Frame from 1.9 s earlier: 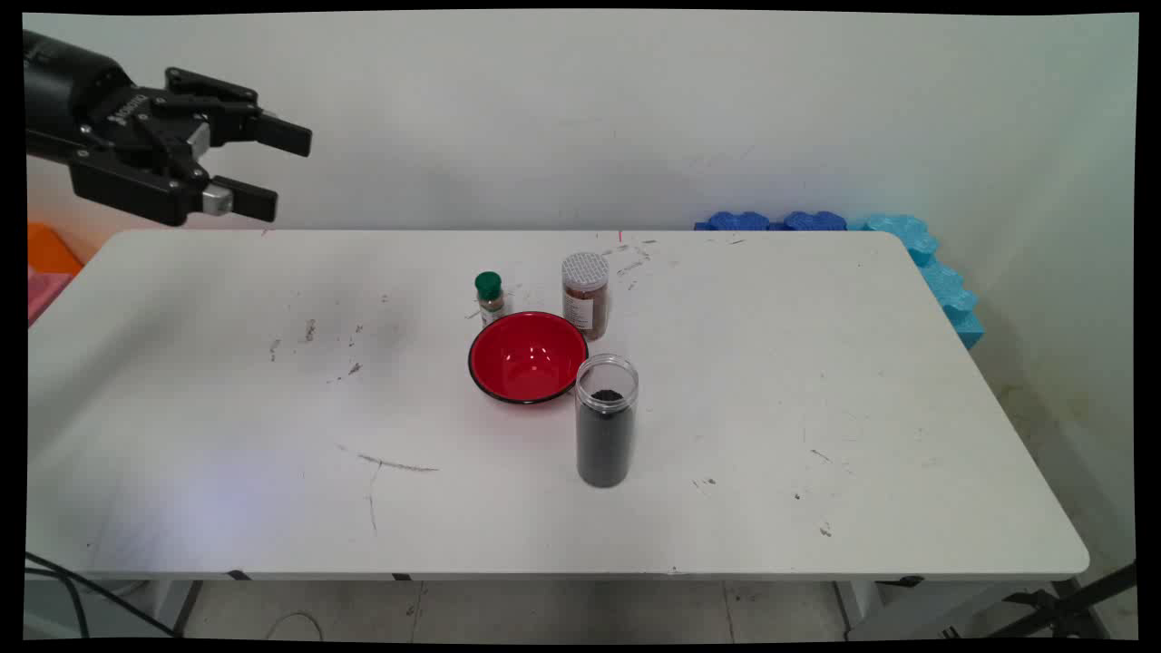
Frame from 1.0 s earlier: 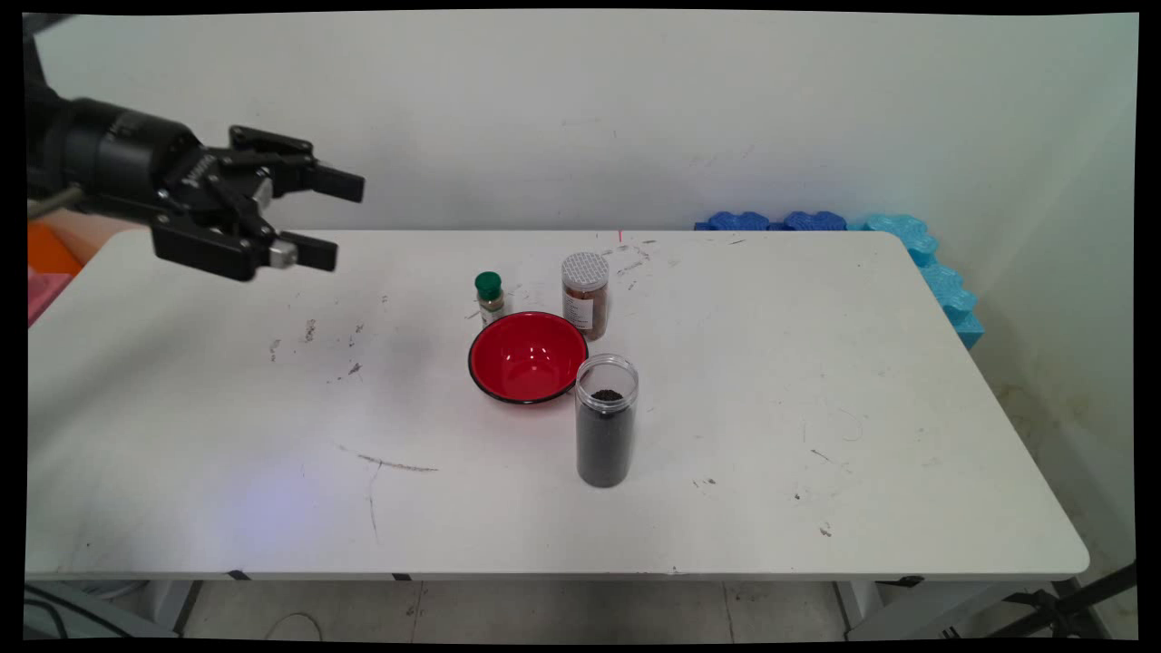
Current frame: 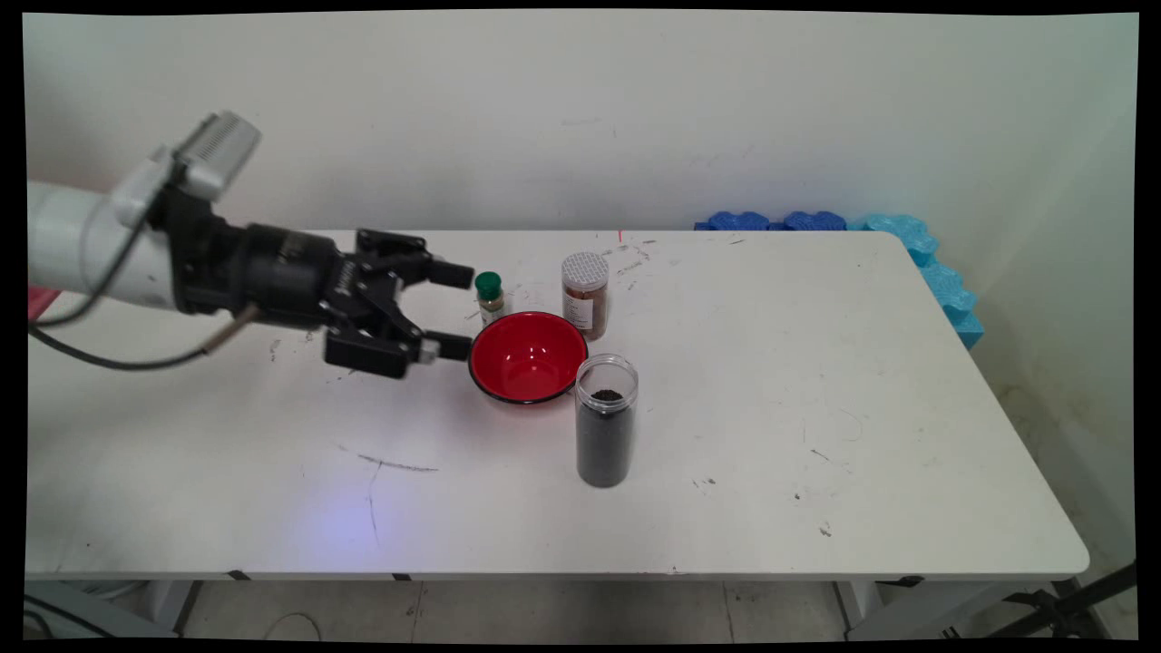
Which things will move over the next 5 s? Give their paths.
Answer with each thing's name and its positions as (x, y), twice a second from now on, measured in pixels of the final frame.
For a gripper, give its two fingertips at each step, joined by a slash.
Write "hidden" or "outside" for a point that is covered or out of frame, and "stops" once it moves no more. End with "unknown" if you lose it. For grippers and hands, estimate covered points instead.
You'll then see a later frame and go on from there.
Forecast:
black two-finger gripper: (470, 348)/(472, 278) (519, 386)/(514, 313) (543, 402)/(535, 330) (566, 416)/(555, 346) (588, 427)/(575, 358) (601, 430)/(586, 361) (610, 430)/(596, 362) (616, 427)/(602, 358) (621, 423)/(609, 356) (627, 415)/(618, 368) (620, 412)/(612, 363)

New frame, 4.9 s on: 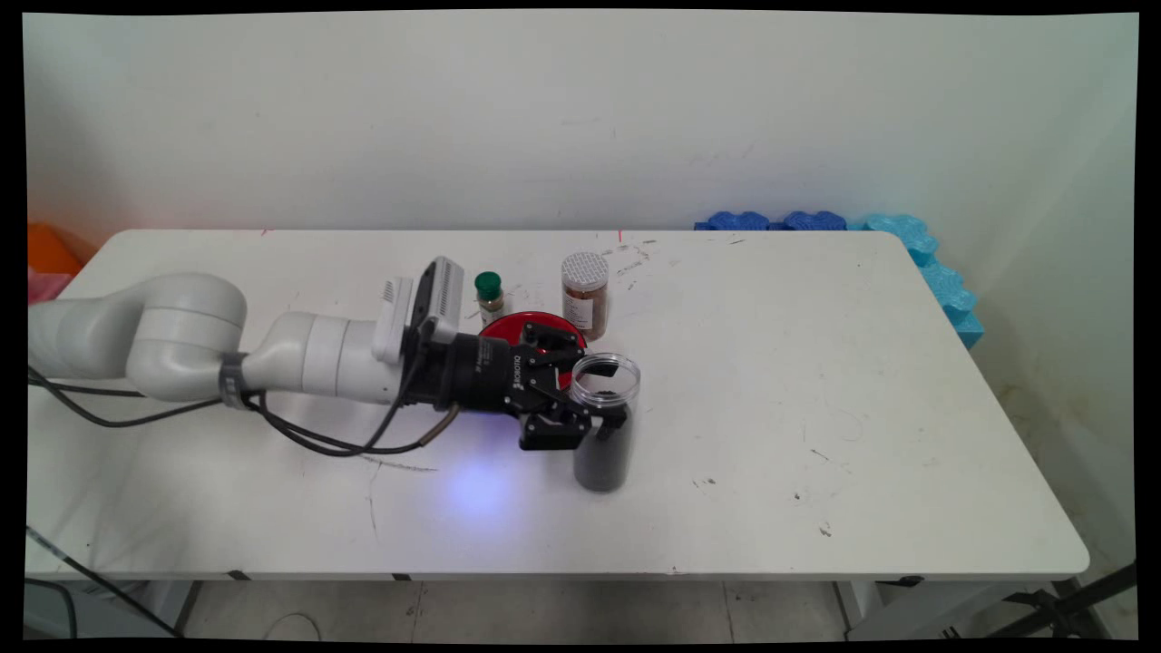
clear tall jar of black grains: (604, 421) (578, 401) (552, 381) (530, 358) (515, 328) (500, 298) (497, 310) (496, 329) (503, 358) (514, 379) (520, 390)
black two-finger gripper: (624, 415)/(615, 366) (597, 393)/(590, 343) (570, 370)/(566, 320) (546, 343)/(544, 293) (528, 305)/(528, 257) (511, 267)/(513, 222) (514, 270)/(513, 236) (519, 279)/(515, 259) (530, 303)/(521, 301) (544, 323)/(528, 331) (551, 330)/(531, 343)

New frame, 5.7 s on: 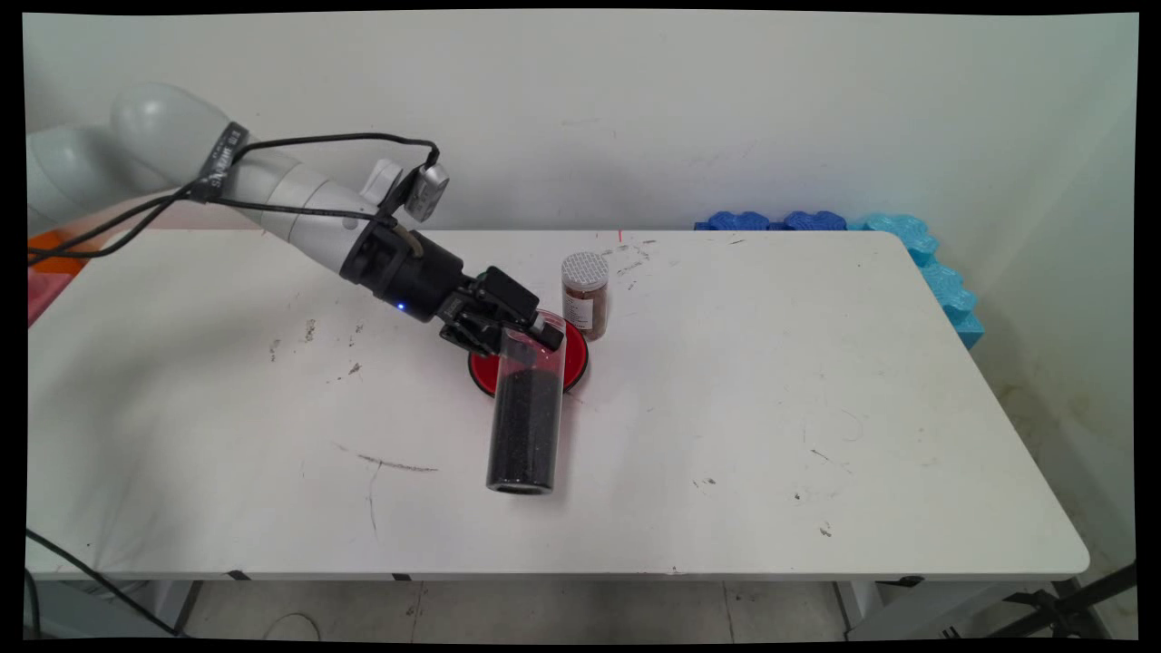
clear tall jar of black grains: (528, 404) (527, 404) (526, 404) (529, 398) (533, 387) (529, 379) (517, 376) (515, 371) (522, 363) (526, 353) (529, 345)
black two-finger gripper: (561, 341)/(535, 361) (558, 339)/(531, 363) (556, 336)/(526, 365) (556, 330)/(523, 364) (556, 322)/(520, 360) (551, 318)/(513, 358) (537, 319)/(502, 360) (531, 317)/(498, 359) (535, 309)/(501, 353) (536, 301)/(502, 346) (536, 294)/(503, 339)

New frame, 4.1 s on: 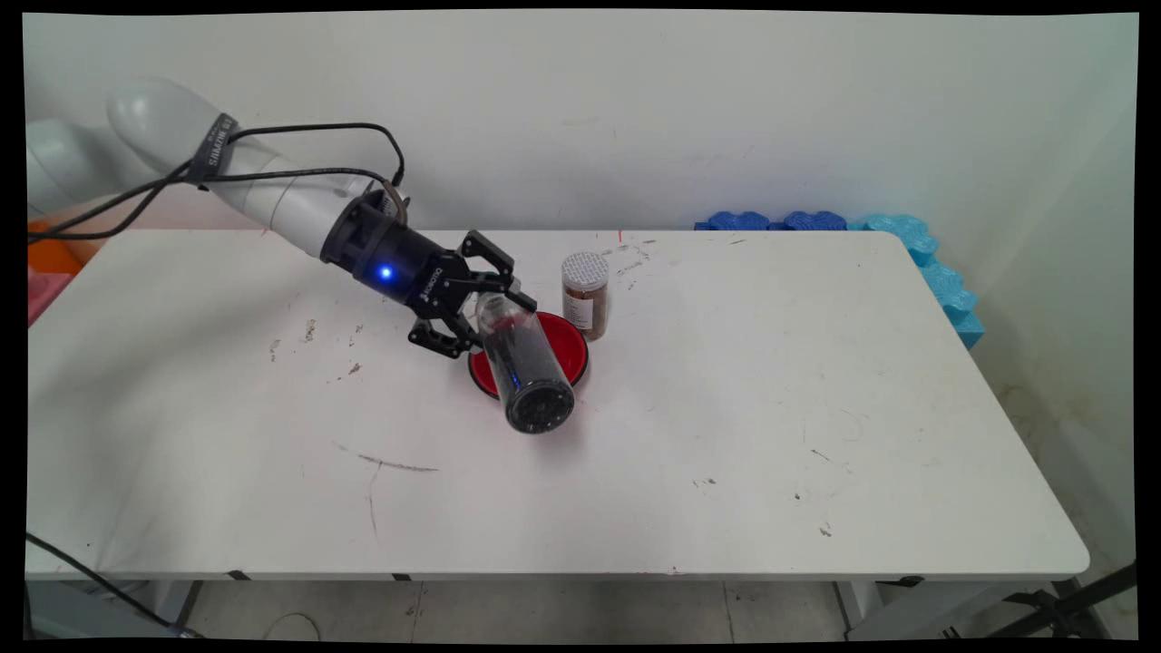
clear tall jar of black grains: (524, 359) (527, 351) (529, 343) (532, 335) (533, 333) (533, 333) (533, 334) (532, 335) (533, 333) (540, 325) (547, 317)
black two-finger gripper: (535, 307)/(501, 350) (536, 299)/(502, 344) (536, 292)/(503, 338) (537, 285)/(504, 332) (538, 284)/(505, 331) (539, 283)/(505, 330) (539, 283)/(504, 330) (538, 283)/(503, 330) (538, 282)/(505, 329) (544, 275)/(511, 324) (548, 268)/(516, 319)

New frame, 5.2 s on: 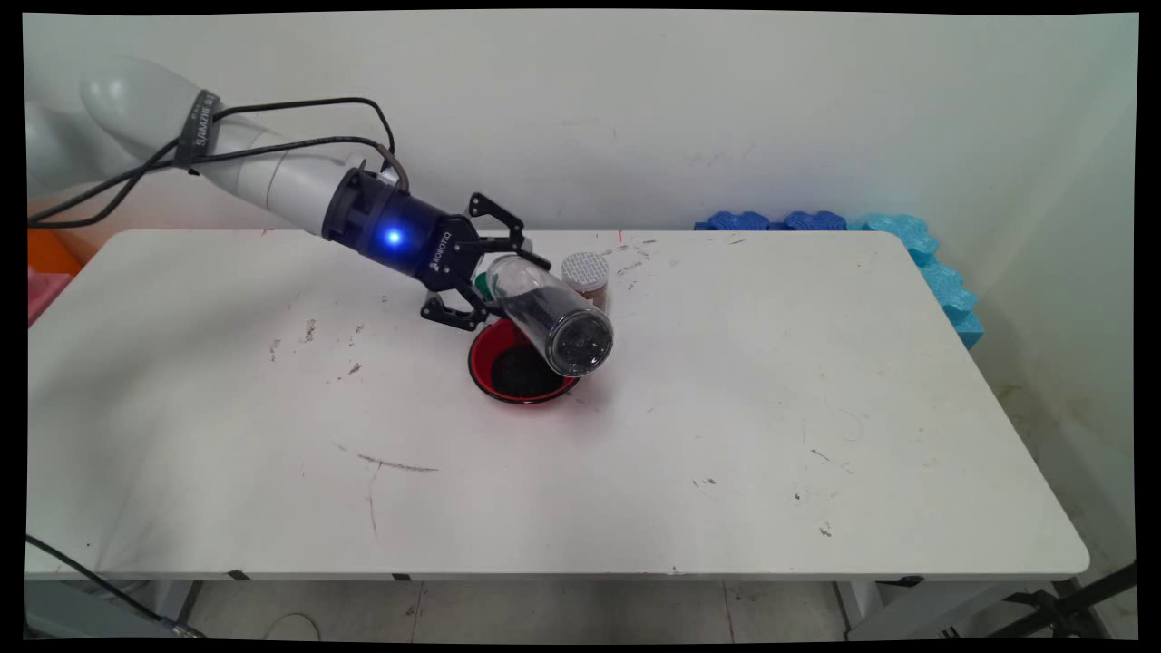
clear tall jar of black grains: (550, 316) (552, 313) (554, 313) (554, 317) (545, 326) (541, 336) (539, 339) (536, 327) (534, 303) (538, 282) (543, 268)
black two-finger gripper: (550, 267)/(517, 317) (551, 267)/(518, 319) (553, 267)/(520, 319) (552, 269)/(519, 322) (547, 273)/(515, 323) (547, 274)/(516, 320) (550, 272)/(520, 314) (551, 260)/(524, 295) (554, 239)/(532, 263) (560, 222)/(545, 233) (568, 211)/(557, 211)

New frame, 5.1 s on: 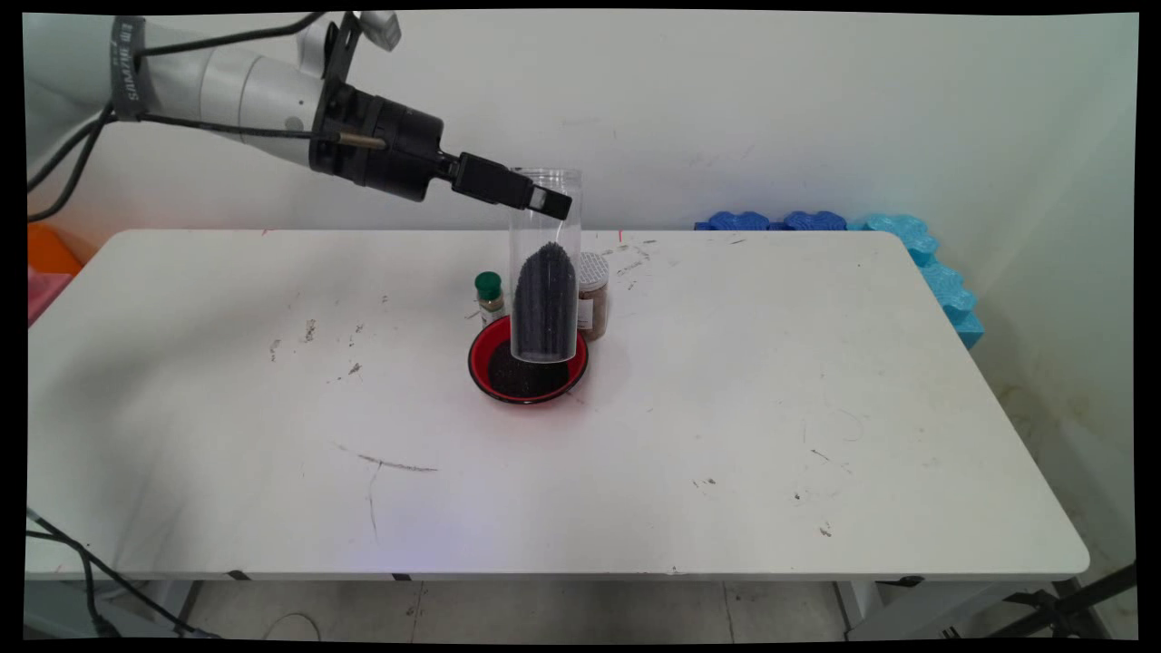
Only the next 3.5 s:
clear tall jar of black grains: (544, 265) (570, 274) (595, 285) (604, 328) (610, 365) (614, 390) (616, 400) (614, 407)
black two-finger gripper: (570, 209)/(561, 205) (594, 230)/(586, 208) (619, 254)/(611, 214) (628, 310)/(622, 262) (634, 356)/(628, 305) (637, 382)/(630, 333) (640, 393)/(631, 344) (638, 400)/(629, 352)

